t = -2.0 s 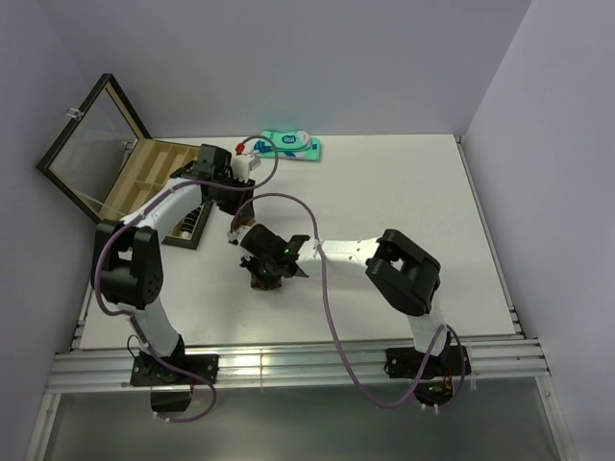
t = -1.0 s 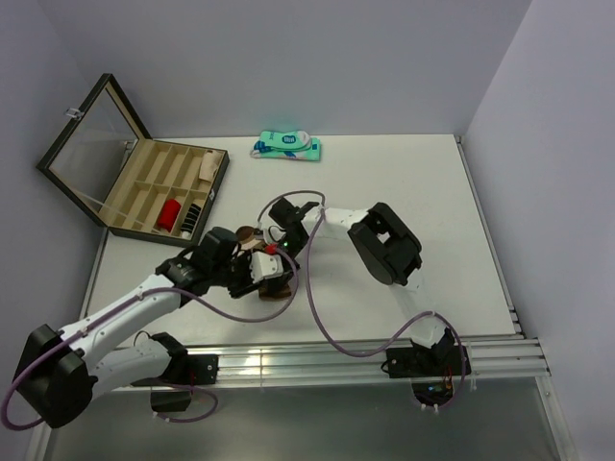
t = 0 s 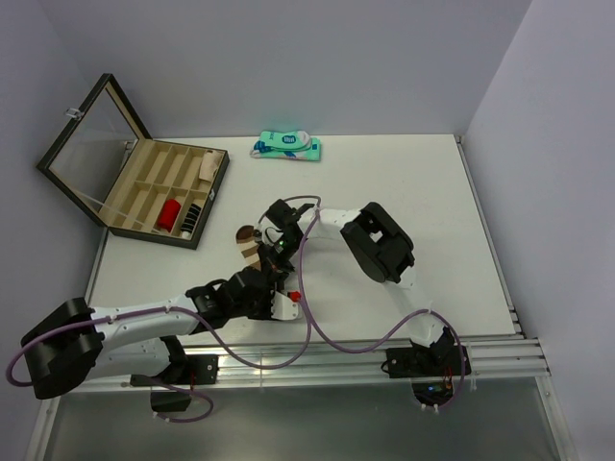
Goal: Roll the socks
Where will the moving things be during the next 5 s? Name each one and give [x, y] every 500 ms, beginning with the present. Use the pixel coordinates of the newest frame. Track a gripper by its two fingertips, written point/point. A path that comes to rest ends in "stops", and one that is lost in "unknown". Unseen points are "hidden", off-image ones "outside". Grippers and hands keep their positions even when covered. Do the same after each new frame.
brown striped socks: [262, 263] [262, 263] [265, 264] [269, 271] [269, 282] [267, 289] [265, 293] [265, 293] hidden [264, 291] [264, 290]
robot's left gripper: [275, 288]/[275, 303] [277, 292]/[278, 301] [280, 299]/[280, 301] [279, 306]/[279, 308] [279, 296]/[279, 297] [278, 311]/[278, 311] stops
robot's right gripper: [262, 294]/[262, 294] [262, 294]/[262, 294] [265, 292]/[270, 293] [285, 267]/[296, 269] [312, 254]/[323, 255] [308, 267]/[319, 264] [334, 260]/[349, 261] [286, 306]/[297, 297] [253, 327]/[262, 312] [257, 329]/[264, 313] [257, 324]/[264, 311]

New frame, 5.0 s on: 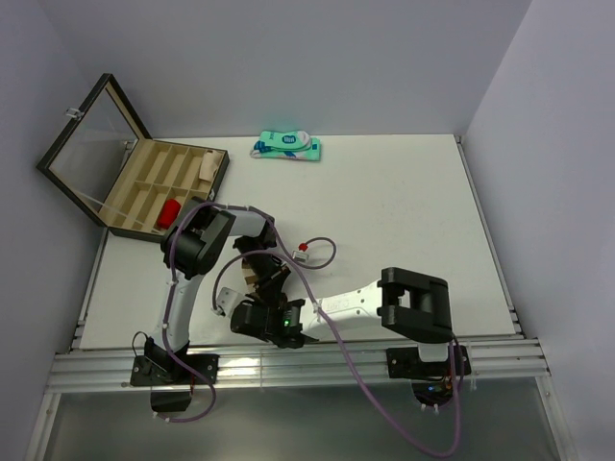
brown striped socks: [264, 290] [264, 286] [265, 277] [267, 270] [270, 269] [270, 266] [269, 263] [269, 263] [269, 263] [270, 260] [272, 256]
robot's left gripper: [278, 315]/[278, 315] [278, 311]/[278, 311] [283, 290]/[283, 293] [264, 231]/[268, 234] [235, 197]/[241, 201] [252, 261]/[255, 273] [269, 279]/[270, 291] [281, 286]/[281, 299] [283, 282]/[283, 292] [284, 282]/[284, 286] [282, 282]/[282, 282]
robot's right gripper: [258, 323]/[263, 311] [261, 312]/[262, 310] [261, 309]/[262, 306] [262, 300]/[264, 298] [265, 286]/[266, 285] [269, 283]/[270, 282] [269, 282]/[270, 282] [269, 281]/[270, 281] [269, 281]/[270, 281] [270, 281]/[271, 281] [277, 272]/[284, 271]

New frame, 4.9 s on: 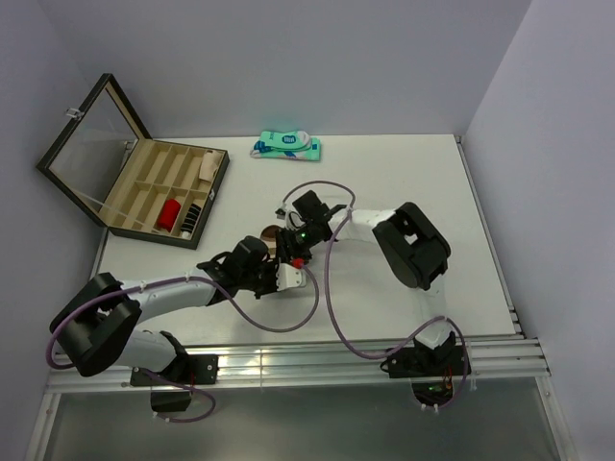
brown striped socks: [272, 256] [270, 255] [268, 256] [270, 267] hidden [267, 272] [266, 273] [265, 274] [264, 276] [265, 274] [268, 270]
robot's left gripper: [283, 282]/[283, 282] [278, 279]/[278, 279] [280, 275]/[280, 275] [283, 280]/[283, 281] [276, 292]/[276, 292] [275, 295]/[275, 295] [275, 295]/[275, 295] [276, 293]/[276, 293] [277, 292]/[277, 292] [277, 288]/[277, 289] [277, 277]/[278, 280]
robot's right gripper: [274, 274]/[281, 274] [301, 255]/[310, 256] [326, 247]/[336, 247] [288, 282]/[297, 273] [268, 298]/[274, 287] [259, 307]/[265, 293] [257, 306]/[262, 292] [260, 302]/[264, 288] [262, 291]/[263, 289] [264, 290]/[264, 287] [269, 288]/[270, 285]

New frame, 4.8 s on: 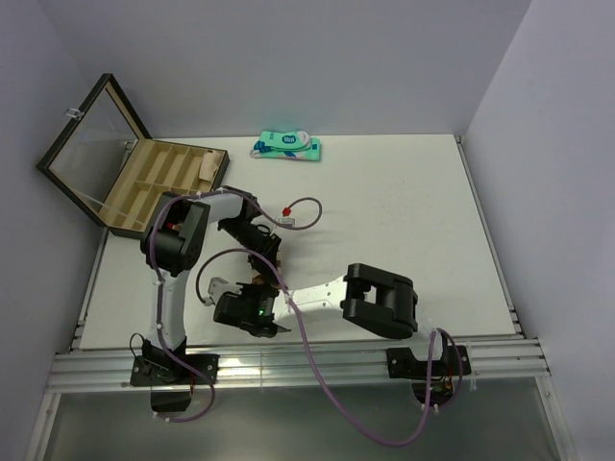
robot's left gripper: [277, 281]/[278, 283] [273, 266]/[275, 269] [254, 225]/[258, 228] [241, 188]/[246, 192] [255, 235]/[260, 244] [266, 279]/[267, 293] [273, 270]/[275, 289] [277, 271]/[278, 291] [281, 275]/[281, 281] [282, 286]/[282, 287] [281, 285]/[281, 285]
robot's right gripper: [267, 289]/[267, 286] [271, 289]/[272, 286] [273, 291]/[274, 288] [273, 286]/[274, 283] [269, 282]/[271, 281] [266, 282]/[269, 281] [266, 280]/[269, 280] [268, 278]/[272, 279] [271, 276]/[275, 277] [270, 276]/[275, 277] [274, 264]/[284, 265]

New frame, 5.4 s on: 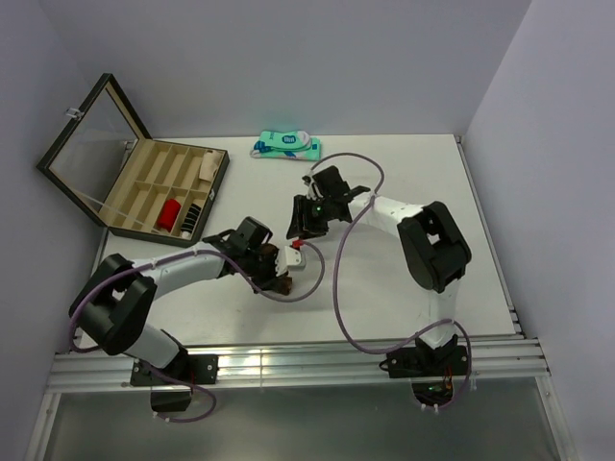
brown striped socks: [274, 272] [266, 269] [261, 269] [257, 269] [257, 267] [257, 266] [257, 266] [258, 264] [260, 261] stops
robot's left gripper: [280, 288]/[280, 288] [272, 276]/[272, 276] [266, 276]/[266, 276] [265, 277]/[265, 277] [265, 279]/[265, 279] [262, 282]/[262, 282] [262, 284]/[262, 284] [261, 284]/[261, 284] [261, 280]/[261, 280] [254, 260]/[256, 261] [238, 249]/[243, 252]
robot's right gripper: [288, 236]/[299, 238] [313, 236]/[325, 238] [306, 249]/[318, 243] [270, 276]/[281, 262] [257, 291]/[265, 275] [262, 290]/[272, 271] [258, 290]/[268, 271] [258, 290]/[266, 274] [263, 283]/[265, 278] [273, 279]/[276, 275] [275, 279]/[277, 275]

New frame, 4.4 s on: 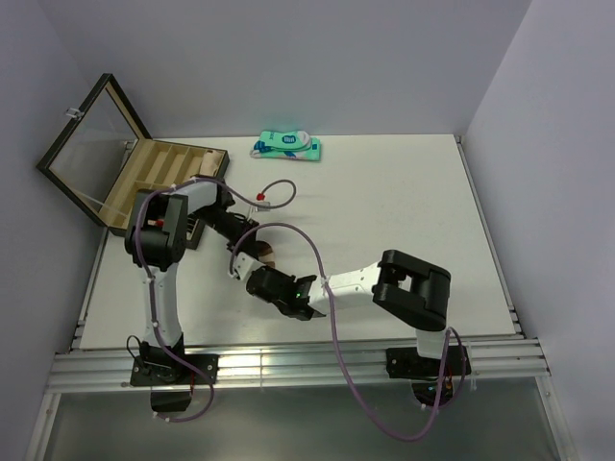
brown striped socks: [261, 259] [262, 259] [263, 258] [264, 258] [265, 258] [265, 261] [266, 264] [253, 274] [247, 275] stops
robot's left gripper: [259, 267]/[260, 267] [239, 244]/[243, 247] [242, 248]/[250, 254] [246, 244]/[254, 250] [256, 250]/[257, 250] [260, 249]/[260, 249] [262, 254]/[262, 254] [263, 254]/[264, 255] [255, 242]/[263, 248] [238, 225]/[251, 231] [207, 200]/[223, 210]
robot's right gripper: [273, 279]/[275, 275] [275, 279]/[277, 275] [275, 280]/[278, 275] [275, 279]/[278, 275] [277, 278]/[280, 274] [275, 279]/[277, 275] [263, 291]/[264, 286] [258, 286]/[260, 282] [253, 282]/[254, 279] stops

